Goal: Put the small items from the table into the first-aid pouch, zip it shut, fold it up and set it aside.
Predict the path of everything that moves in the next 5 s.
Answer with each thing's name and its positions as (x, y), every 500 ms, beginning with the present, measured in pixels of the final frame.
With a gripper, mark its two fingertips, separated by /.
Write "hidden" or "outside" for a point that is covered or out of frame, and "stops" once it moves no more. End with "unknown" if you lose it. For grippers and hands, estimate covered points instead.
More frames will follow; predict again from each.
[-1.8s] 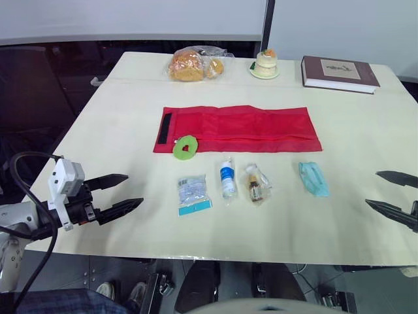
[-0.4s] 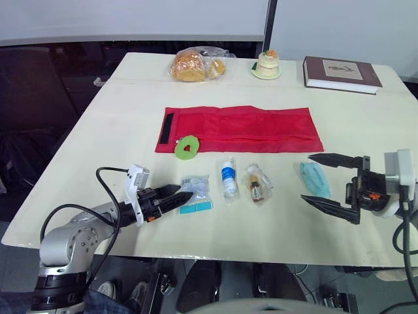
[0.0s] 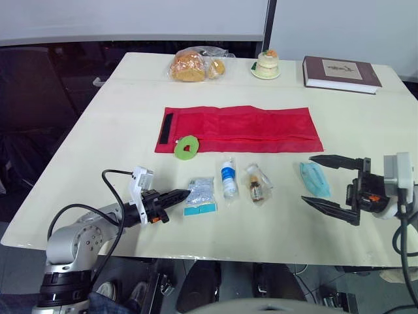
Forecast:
red first-aid pouch: (237, 130) (237, 130) (237, 130) (237, 130) (237, 130) (237, 130) (237, 130) (237, 130) (243, 131) (261, 132) (278, 133)
clear packet with blue strip: (200, 196) (229, 151) (249, 130) (257, 128) (266, 131) (275, 134) (276, 135) (276, 136) (273, 139) (264, 144) (255, 149)
left gripper: (188, 190)/(191, 192) (217, 145)/(219, 147) (236, 121)/(238, 123) (242, 117)/(244, 119) (230, 119)/(236, 121) (211, 123)/(222, 127) (197, 129)/(208, 134) (182, 134)/(194, 141) (183, 138)/(194, 145) (207, 140)/(214, 144) (231, 141)/(234, 144)
right gripper: (309, 158)/(301, 197) (280, 148)/(267, 171) (263, 137)/(247, 146) (254, 130)/(245, 133) (258, 131)/(256, 133) (266, 135)/(264, 137) (267, 136)/(265, 138) (268, 137)/(266, 138) (265, 140)/(263, 141) (257, 145)/(255, 146) (250, 150)/(248, 152)

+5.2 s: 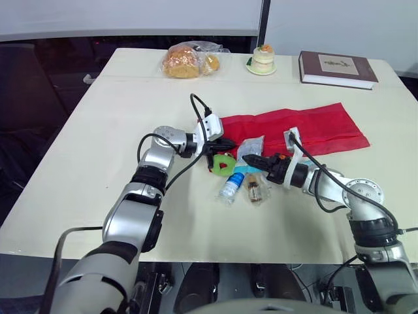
red first-aid pouch: (283, 134) (286, 134) (288, 134) (286, 135) (284, 134) (279, 130) (279, 130) (273, 128) (268, 131) (260, 139) (254, 137)
clear packet with blue strip: (249, 155) (240, 160) (240, 153) (240, 147) (239, 141) (234, 142) (234, 142) (230, 137) (221, 141) (207, 147) (199, 138)
left gripper: (234, 143)/(236, 145) (237, 142)/(239, 144) (238, 140)/(240, 142) (237, 140)/(239, 142) (236, 140)/(238, 143) (236, 143)/(237, 146) (237, 143)/(239, 145) (239, 142)/(241, 144) (229, 147)/(231, 149) (209, 152)/(213, 159) (198, 137)/(205, 155)
right gripper: (244, 156)/(242, 158) (235, 161)/(233, 163) (234, 153)/(232, 155) (235, 148)/(233, 150) (237, 144)/(235, 146) (243, 148)/(241, 150) (243, 149)/(241, 151) (236, 144)/(234, 146) (250, 141)/(248, 143) (289, 140)/(282, 148) (330, 143)/(312, 163)

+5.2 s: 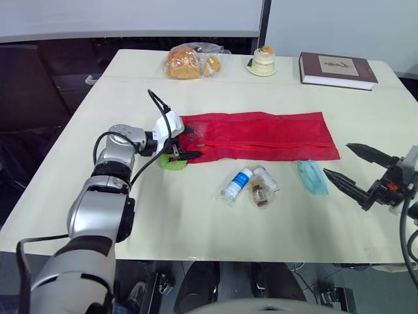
red first-aid pouch: (252, 137) (254, 137) (256, 137) (256, 137) (255, 137) (249, 139) (248, 139) (249, 139) (248, 138) (251, 138) (266, 141)
clear packet with blue strip: (196, 134) (198, 133) (200, 131) (201, 130) (199, 130) (194, 130) (194, 130) (194, 130) (194, 130) (197, 130) (210, 134)
white bottle with blue label: (237, 184) (239, 184) (240, 184) (241, 184) (241, 184) (241, 184) (241, 184) (241, 184) (239, 184) (249, 165) (274, 151)
white roll in clear wrapper: (266, 179) (268, 179) (269, 180) (270, 180) (270, 180) (270, 180) (270, 180) (270, 180) (270, 180) (273, 179) (274, 179)
left gripper: (194, 131)/(202, 154) (211, 131)/(220, 152) (228, 132)/(238, 150) (240, 135)/(248, 147) (244, 141)/(246, 143) (238, 143)/(240, 145) (237, 141)/(239, 143) (238, 141)/(240, 143) (238, 141)/(240, 143) (242, 140)/(244, 142) (260, 141)/(261, 144)
right gripper: (346, 145)/(323, 169) (350, 144)/(325, 170) (353, 144)/(327, 170) (354, 145)/(328, 173) (351, 150)/(325, 179) (344, 144)/(333, 186) (300, 153)/(298, 191) (250, 157)/(256, 187) (243, 169)/(249, 186) (254, 159)/(257, 167) (276, 148)/(276, 154)

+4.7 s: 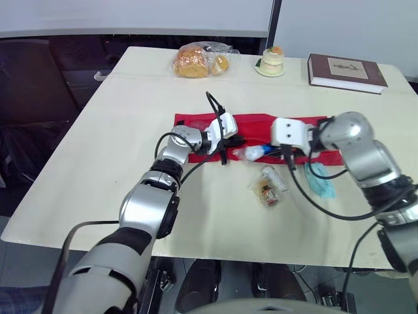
red first-aid pouch: (253, 139) (275, 143) (276, 143) (275, 143) (273, 143) (273, 144) (272, 144) (268, 144) (264, 143) (259, 143) (262, 143)
clear packet with blue strip: (199, 130) (218, 137) (220, 139) (218, 139) (216, 140) (216, 140) (215, 141) (211, 140) (206, 138) (201, 137) (204, 138)
white bottle with blue label: (257, 152) (285, 150) (273, 147) (272, 149) (272, 147) (268, 143) (263, 139) (259, 138) (255, 137) (251, 137) (255, 138)
left gripper: (244, 139)/(246, 141) (270, 143)/(271, 145) (271, 146)/(272, 149) (270, 148)/(272, 151) (269, 149)/(271, 151) (268, 149)/(270, 151) (268, 149)/(270, 152) (263, 148)/(265, 151) (256, 147)/(258, 149) (250, 145)/(252, 148) (255, 146)/(257, 149)
right gripper: (263, 149)/(264, 154) (285, 147)/(283, 154) (274, 146)/(272, 152) (276, 143)/(271, 152) (278, 143)/(272, 153) (273, 145)/(268, 152) (268, 148)/(265, 151) (292, 154)/(288, 167) (323, 161)/(318, 186) (355, 168)/(347, 205) (300, 176)/(292, 203)

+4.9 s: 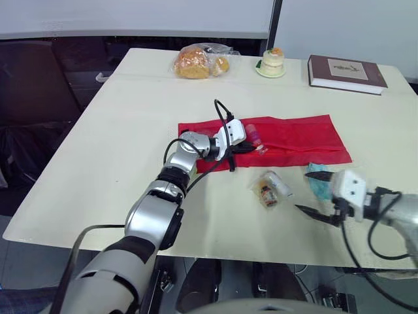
red first-aid pouch: (262, 143) (264, 144) (266, 144) (270, 145) (274, 146) (273, 146) (273, 146) (272, 146) (270, 146) (260, 143) (256, 143)
clear packet with blue strip: (204, 137) (206, 138) (208, 138) (212, 140) (216, 142) (215, 143) (215, 143) (214, 143) (212, 142) (202, 137) (199, 136)
white bottle with blue label: (255, 137) (257, 138) (259, 138) (259, 138) (259, 139) (257, 139) (258, 139) (258, 139) (256, 139) (248, 136) (244, 135)
white roll in clear wrapper: (278, 184) (276, 181) (289, 177) (279, 161) (271, 148) (269, 145) (270, 142) (269, 140) (268, 139) (259, 137) (256, 136)
left gripper: (254, 146)/(256, 148) (257, 147)/(259, 149) (259, 147)/(261, 149) (264, 148)/(266, 150) (268, 148)/(270, 151) (268, 149)/(270, 151) (267, 151)/(269, 153) (266, 151)/(268, 154) (263, 150)/(265, 152) (252, 146)/(254, 149) (247, 146)/(249, 148)
right gripper: (304, 175)/(295, 205) (284, 181)/(281, 194) (298, 179)/(295, 183) (285, 163)/(282, 166) (273, 150)/(271, 153) (273, 149)/(270, 152) (274, 151)/(270, 154) (286, 153)/(280, 159) (315, 155)/(304, 170) (359, 154)/(349, 187) (377, 143)/(368, 182)

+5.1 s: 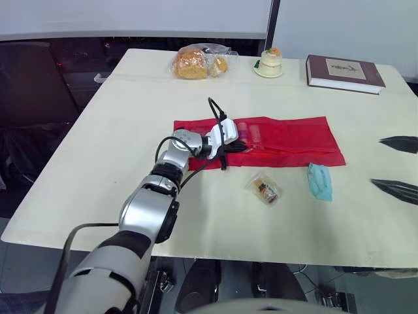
red first-aid pouch: (256, 143) (257, 143) (258, 143) (260, 144) (265, 147) (267, 149) (266, 150) (265, 151) (265, 151) (261, 152) (260, 152)
clear packet with blue strip: (199, 135) (200, 135) (201, 136) (203, 137) (207, 142) (208, 145) (207, 146) (206, 149) (206, 152) (203, 152) (202, 152)
white bottle with blue label: (244, 135) (245, 135) (246, 135) (248, 136) (252, 139) (254, 141) (253, 143) (252, 145) stops
white roll in clear wrapper: (256, 136) (257, 136) (258, 136) (260, 137) (264, 140) (266, 140) (265, 140) (263, 141) stops
brown bottle in clear bag: (265, 189) (265, 189) (268, 187) (280, 176) (281, 167) (281, 164) (279, 159) (276, 150) (273, 146) stops
left gripper: (246, 146)/(248, 148) (248, 147)/(250, 148) (250, 147)/(252, 149) (253, 148)/(255, 150) (259, 150)/(261, 153) (261, 152)/(263, 154) (261, 155)/(263, 157) (260, 159)/(262, 161) stops
right gripper: (379, 141)/(370, 180) (289, 177)/(277, 207) (278, 181)/(265, 200) (284, 176)/(277, 182) (284, 170)/(277, 175) (283, 166)/(276, 171) (280, 161)/(273, 165) (276, 155)/(269, 159) (271, 153)/(265, 158) (281, 159)/(274, 162) (277, 156)/(273, 158)

